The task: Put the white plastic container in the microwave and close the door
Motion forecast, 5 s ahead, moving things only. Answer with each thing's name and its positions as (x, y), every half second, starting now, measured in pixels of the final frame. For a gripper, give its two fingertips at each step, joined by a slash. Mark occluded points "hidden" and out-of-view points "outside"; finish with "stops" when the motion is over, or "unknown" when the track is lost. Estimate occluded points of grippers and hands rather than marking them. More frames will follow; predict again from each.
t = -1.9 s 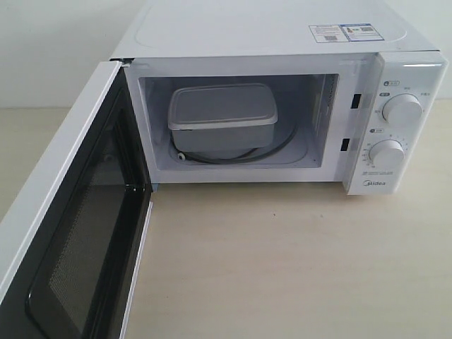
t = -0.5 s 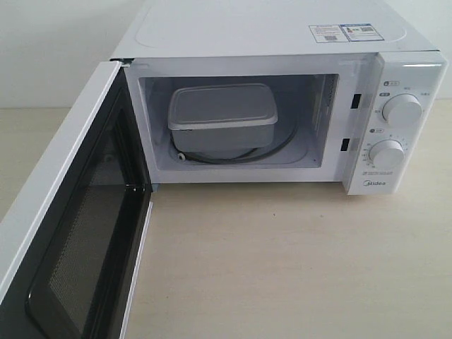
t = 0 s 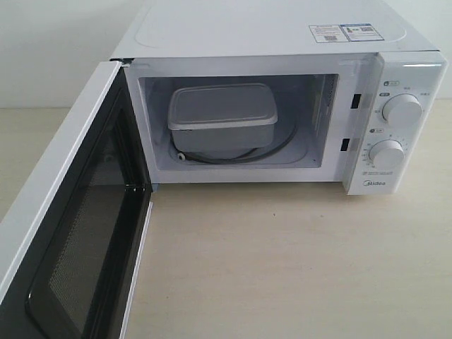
white microwave door: (79, 212) (79, 212) (192, 205) (244, 179) (250, 145) (246, 133) stops
robot's left gripper: outside outside (130, 172)/(132, 173) (175, 102)/(177, 103) (183, 75)/(185, 75) (179, 54)/(181, 55) outside outside outside outside (71, 9)/(73, 11)
robot's right gripper: outside outside outside outside outside outside outside outside outside (431, 78)/(431, 78) (346, 85)/(346, 85)

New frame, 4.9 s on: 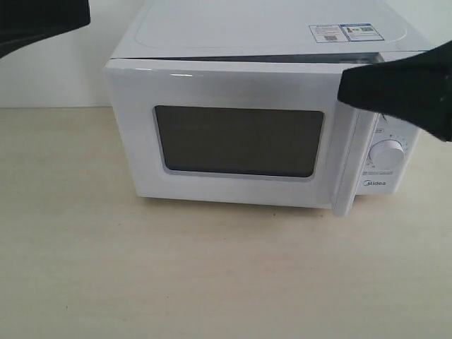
robot's left gripper: outside/(70, 0) (68, 10)/(71, 11) (70, 10)/(73, 11) (78, 22)/(81, 23) stops
robot's right gripper: (345, 82)/(345, 82) (352, 91)/(352, 91) (345, 102)/(345, 102) (322, 92)/(323, 92) (325, 79)/(325, 79) (322, 88)/(322, 88) (327, 77)/(327, 77) (325, 74)/(326, 74) (323, 60)/(324, 60) (301, 80)/(302, 79) (304, 103)/(305, 103)

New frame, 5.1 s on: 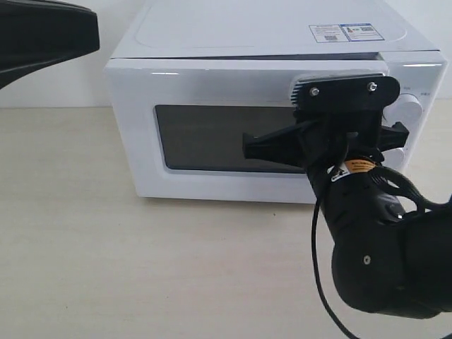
robot's left gripper: (77, 20)/(79, 21) (77, 20)/(79, 21) (78, 21)/(80, 22) (93, 57)/(95, 58) (60, 84)/(61, 86) (50, 87)/(51, 90) outside outside outside outside outside
robot's right gripper: (301, 99)/(301, 99) (311, 84)/(312, 84) (308, 88)/(308, 88) (334, 89)/(335, 89) (342, 94)/(343, 94) stops

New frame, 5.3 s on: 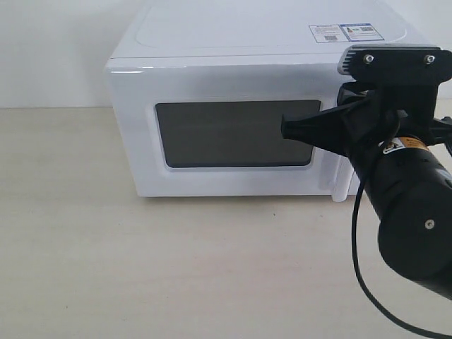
robot's right gripper: (344, 94)/(344, 94) (344, 94)/(344, 94) (380, 72)/(381, 72) outside outside outside outside outside outside stops

